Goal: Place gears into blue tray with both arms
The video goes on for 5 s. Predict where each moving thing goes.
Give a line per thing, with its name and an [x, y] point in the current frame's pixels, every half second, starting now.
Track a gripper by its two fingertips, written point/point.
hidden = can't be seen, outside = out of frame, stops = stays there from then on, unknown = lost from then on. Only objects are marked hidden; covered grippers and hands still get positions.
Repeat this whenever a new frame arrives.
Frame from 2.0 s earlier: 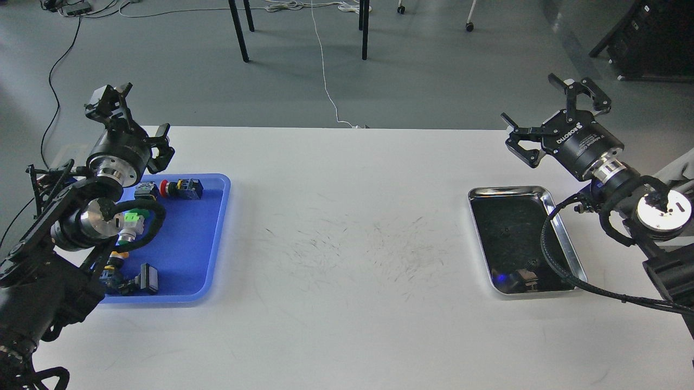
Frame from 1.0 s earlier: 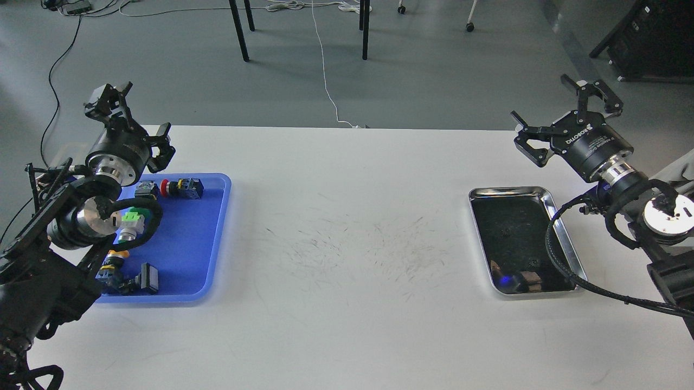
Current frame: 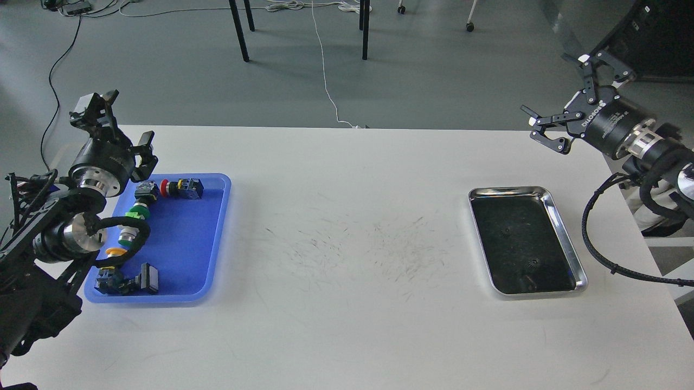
small black gear: [506, 231] [506, 231] [506, 231] [506, 231] [506, 231] [506, 231] [506, 231] [500, 230] [491, 228] [450, 156] [379, 178]
robot's left gripper: [112, 95]/[147, 131] [103, 95]/[139, 132] [100, 107]/[135, 143] [99, 110]/[134, 145] [100, 111]/[135, 146] [101, 113]/[137, 148] [99, 113]/[134, 148] [99, 113]/[134, 148] [98, 113]/[133, 148] [95, 113]/[131, 148] [93, 108]/[129, 144]
robot's right gripper: [560, 58]/[524, 105] [487, 137]/[513, 171] [493, 177]/[535, 187] [489, 213]/[532, 217] [493, 227]/[535, 228] [498, 225]/[538, 226] [488, 226]/[526, 227] [492, 231]/[514, 231] [502, 228]/[503, 228] [460, 158]/[460, 158] [310, 183]/[310, 183]

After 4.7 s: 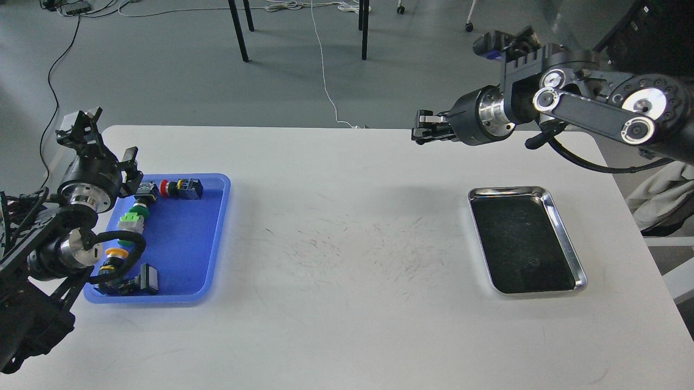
small black gear: [418, 139] [362, 194] [319, 243] [324, 258] stops
robot's left gripper: [95, 112]/[131, 147] [91, 108]/[127, 143] [88, 107]/[125, 142] [87, 109]/[123, 144] [84, 118]/[118, 153] [70, 99]/[106, 136] [81, 75]/[107, 119] [207, 132]/[191, 158] [317, 240]/[284, 221] [342, 250]/[310, 229] [337, 259]/[308, 242]
robot's right gripper: [412, 136]/[413, 136] [312, 188]/[313, 188] [318, 246]/[320, 247] [318, 248]/[339, 258] [300, 188]/[328, 212] outside/[347, 33] [535, 8]/[484, 46] [586, 94]/[535, 119] [583, 109]/[534, 133] [582, 115]/[533, 139] [580, 116]/[532, 140]

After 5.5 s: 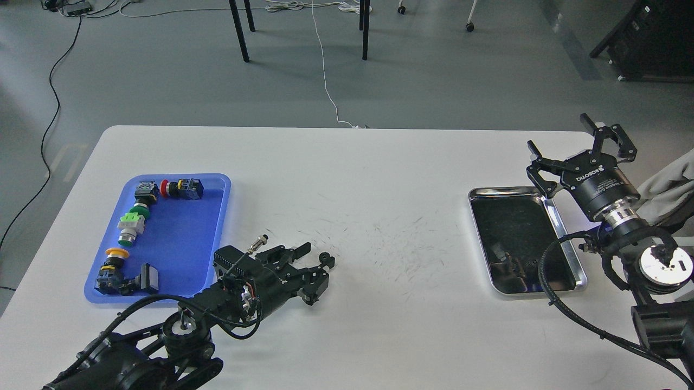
small black gear: [324, 258] [323, 257] [282, 225] [225, 180] [196, 193] [190, 210] [185, 224] stops
robot's left gripper: [332, 260]/[314, 250] [326, 260]/[321, 257] [320, 244]/[317, 242] [225, 180]/[222, 178] [170, 207]/[166, 207] [187, 219]/[164, 215] [175, 180]/[136, 178] [89, 92]/[74, 125] [66, 47]/[88, 94] [93, 40]/[122, 87] [98, 56]/[127, 102]
robot's right gripper: [581, 116]/[532, 140] [581, 116]/[532, 140] [581, 116]/[532, 140] [580, 116]/[532, 140] [584, 115]/[535, 140] [585, 116]/[536, 140] [580, 102]/[531, 128] [511, 75]/[469, 113] [467, 70]/[443, 121] [474, 118]/[481, 165] [515, 196]/[548, 221]

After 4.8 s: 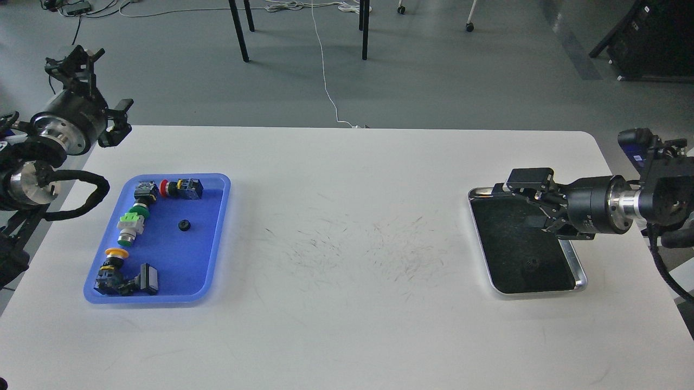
small black gear: [531, 263] [531, 263] [531, 263] [531, 263] [531, 263] [531, 263] [527, 255] [486, 166] [336, 194] [327, 239] [320, 250]
robot's left gripper: [96, 52]/[125, 98] [98, 56]/[125, 102] [99, 55]/[127, 100] [95, 51]/[124, 97] [95, 51]/[124, 97] [95, 51]/[124, 97] [95, 53]/[124, 98] [94, 53]/[123, 99] [71, 43]/[101, 90] [71, 46]/[101, 93] [76, 48]/[103, 95]
robot's right gripper: [493, 187]/[521, 218] [529, 213]/[570, 226] [523, 260]/[566, 269] [515, 259]/[556, 267] [519, 261]/[548, 266] [524, 261]/[542, 263] [532, 254]/[533, 254] [480, 155]/[481, 155] [327, 199]/[328, 200] [327, 235]/[328, 236] [308, 232]/[337, 255]

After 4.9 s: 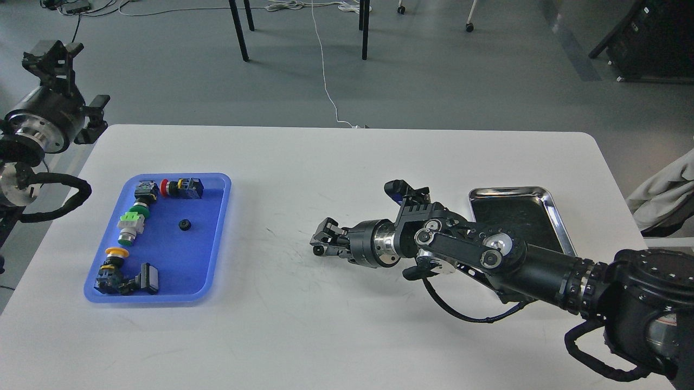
small black gear: [319, 250] [323, 250] [333, 246] hidden hidden [333, 245] [333, 245] [337, 243] [337, 243] [336, 243] [324, 213]
robot's left gripper: [74, 48]/[102, 95] [96, 60]/[118, 106] [81, 24]/[105, 76] [258, 128]/[237, 158] [331, 202]/[293, 191] [354, 240]/[319, 219] [353, 263]/[328, 249] [344, 258]/[321, 246] [342, 255]/[320, 244] [343, 245]/[334, 241] [324, 209]/[322, 208]
robot's right gripper: [307, 233]/[337, 253] [311, 164]/[330, 199] [430, 71]/[403, 116] [652, 119]/[597, 140] [660, 151]/[606, 167] [652, 158]/[599, 174] [639, 146]/[587, 164] [630, 147]/[579, 165] [630, 147]/[579, 166] [630, 148]/[579, 166] [615, 144]/[566, 165]

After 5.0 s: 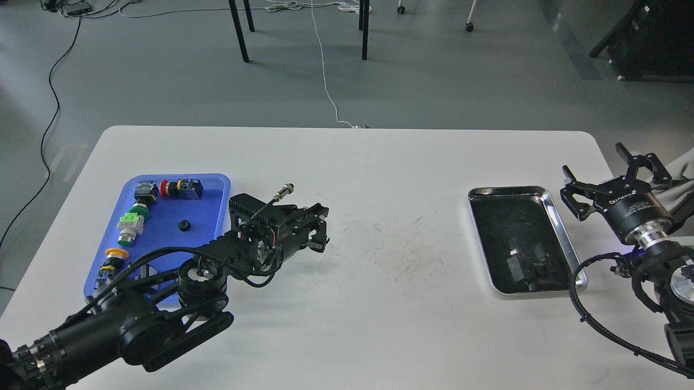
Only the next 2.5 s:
small black gear: [323, 211] [178, 170] [195, 229] [198, 235] [202, 241] [204, 245]
robot's left gripper: [322, 204]/[319, 202] [180, 165]/[176, 165] [196, 226]/[192, 228] [191, 234]/[178, 241] [181, 217]/[155, 231] [175, 130]/[158, 164]
robot's right gripper: [613, 143]/[564, 164] [600, 122]/[551, 146] [603, 122]/[554, 146] [603, 122]/[554, 146] [603, 122]/[554, 146] [601, 89]/[549, 115]

